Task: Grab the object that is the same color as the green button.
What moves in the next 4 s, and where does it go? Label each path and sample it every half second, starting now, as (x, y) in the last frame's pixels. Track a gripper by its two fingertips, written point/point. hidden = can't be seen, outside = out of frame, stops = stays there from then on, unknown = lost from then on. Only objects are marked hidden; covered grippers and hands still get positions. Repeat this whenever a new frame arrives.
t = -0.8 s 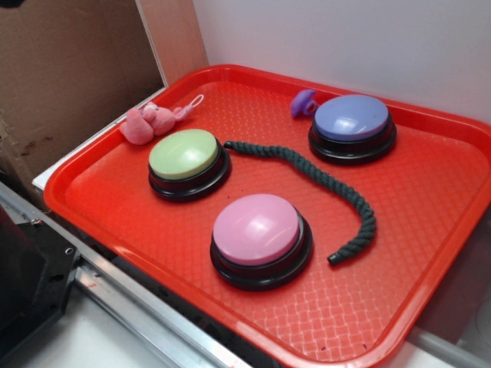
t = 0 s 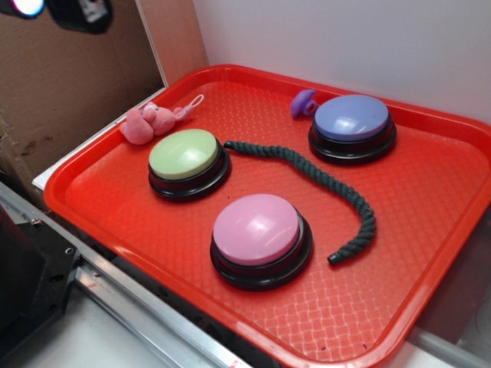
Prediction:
dark green rope: (324, 179) (324, 179) (324, 179) (324, 179) (322, 185) (320, 192) (313, 195) (252, 115) (215, 67)
robot's right gripper: (42, 14)/(92, 27) (183, 77)/(253, 64) (290, 150)/(357, 140) (319, 183)/(384, 178) (331, 192)/(377, 189) (335, 191)/(360, 189) (323, 178)/(341, 177) (284, 83)/(301, 83) (225, 6)/(240, 4)

